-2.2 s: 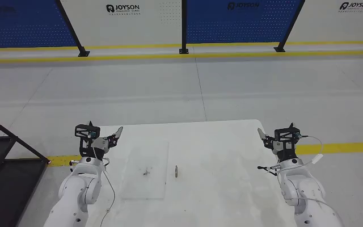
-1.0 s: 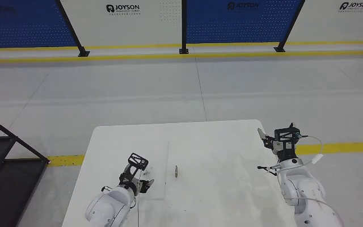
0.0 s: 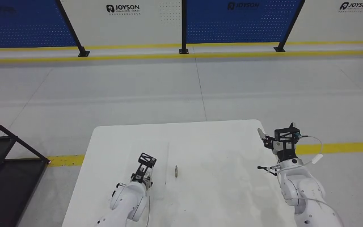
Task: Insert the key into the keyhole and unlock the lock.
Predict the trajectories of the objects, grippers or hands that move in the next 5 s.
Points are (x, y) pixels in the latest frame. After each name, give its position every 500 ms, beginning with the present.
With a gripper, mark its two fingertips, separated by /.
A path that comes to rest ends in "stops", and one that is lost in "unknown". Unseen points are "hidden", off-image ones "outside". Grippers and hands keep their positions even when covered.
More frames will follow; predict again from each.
small silver key: hidden hidden hidden hidden hidden (151, 158) (141, 158) stops
robot's left gripper: (137, 171)/(149, 176) (140, 171)/(148, 175) (141, 171)/(146, 173) (141, 170)/(145, 172) (143, 170)/(143, 170) (152, 160)/(153, 160) (138, 159)/(138, 160) stops
robot's right gripper: (253, 126)/(289, 120) (253, 126)/(289, 120) (253, 126)/(289, 120) (253, 126)/(289, 120) (253, 126)/(289, 120) (253, 126)/(289, 120) (253, 126)/(289, 121) (202, 186)/(225, 163) (173, 189)/(195, 166) (169, 176)/(183, 164) (169, 172)/(178, 164)

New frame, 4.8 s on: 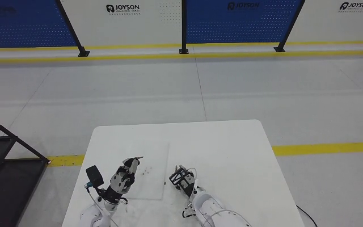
small silver key: (139, 158) (145, 158) (150, 158) (157, 158) (168, 162) (167, 162) (180, 162) (187, 163) (188, 162) stops
brass padlock: (176, 171) (186, 167) (196, 162) (204, 159) (208, 165) (207, 161) (205, 158) (204, 159) stops
robot's left gripper: (136, 159)/(137, 159) (136, 159)/(137, 159) (137, 159)/(137, 159) (156, 159)/(156, 160) (165, 163)/(165, 163) (164, 163)/(164, 163) (177, 163)/(177, 163) (184, 164)/(184, 165) (185, 164)/(185, 164) stops
robot's right gripper: (169, 174)/(180, 164) (170, 170)/(176, 165) (175, 158)/(176, 158) (201, 157)/(201, 156) (204, 162)/(204, 161) (205, 156)/(204, 156) (202, 153)/(202, 153) stops

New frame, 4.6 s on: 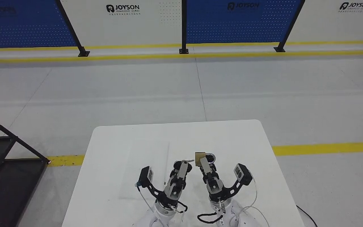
small silver key: (189, 161) (189, 161) (189, 161) (190, 160) (191, 160) (189, 161) (191, 162) (192, 165) (192, 167) stops
robot's left gripper: (185, 162)/(185, 162) (187, 162)/(187, 162) (186, 162)/(187, 162) (186, 162)/(187, 163) (183, 157)/(186, 168) (183, 159)/(184, 164) (185, 163)/(185, 163) (187, 166)/(188, 166) (188, 170)/(188, 171) (188, 171)/(189, 172) (182, 163)/(186, 175)
robot's right gripper: (201, 154)/(201, 153) (201, 154)/(201, 153) (198, 153)/(198, 153) (196, 154)/(196, 154) (198, 153)/(198, 153) (198, 153)/(198, 153) (196, 155)/(196, 155) (195, 158)/(194, 157) (195, 156)/(195, 156) stops

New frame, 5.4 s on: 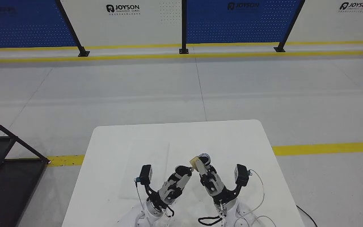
small silver key: (192, 168) (193, 168) (193, 169) (193, 169) (193, 169) (193, 170) (194, 170) (195, 170) (194, 171) (183, 172) (170, 175)
brass padlock: (199, 162) (199, 162) (198, 163) (198, 163) (198, 164) (199, 164) (199, 165) (200, 165) (198, 165) (186, 164) (171, 167)
robot's left gripper: (187, 167)/(189, 178) (190, 165)/(192, 174) (191, 168)/(191, 168) (192, 170)/(192, 171) (192, 170)/(192, 170) (193, 172)/(193, 172) (192, 173)/(192, 174) (194, 175)/(194, 176) (194, 175)/(194, 176) (167, 164)/(192, 191) (121, 161)/(140, 184)
robot's right gripper: (196, 157)/(196, 156) (195, 157)/(195, 157) (194, 158)/(194, 157) (195, 158)/(195, 158) (194, 159)/(194, 158) (195, 159)/(195, 158) (195, 159)/(195, 159) (195, 160)/(195, 159) (195, 160)/(196, 159) (197, 155)/(197, 155) (162, 165)/(162, 164)

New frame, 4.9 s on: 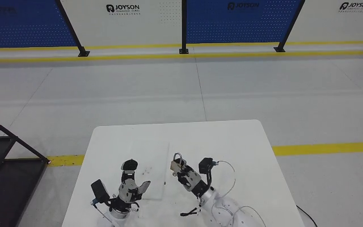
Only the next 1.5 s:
small silver key: (175, 173) (156, 182) hidden (159, 178)
brass padlock: (177, 164) (155, 174) (159, 170) (160, 169)
robot's left gripper: (130, 160)/(150, 185) (99, 161)/(115, 178) (100, 162)/(116, 178) (100, 158)/(114, 173)
robot's right gripper: (170, 160)/(171, 159) (147, 171)/(147, 171) (138, 173)/(158, 162) (163, 169)/(194, 148)

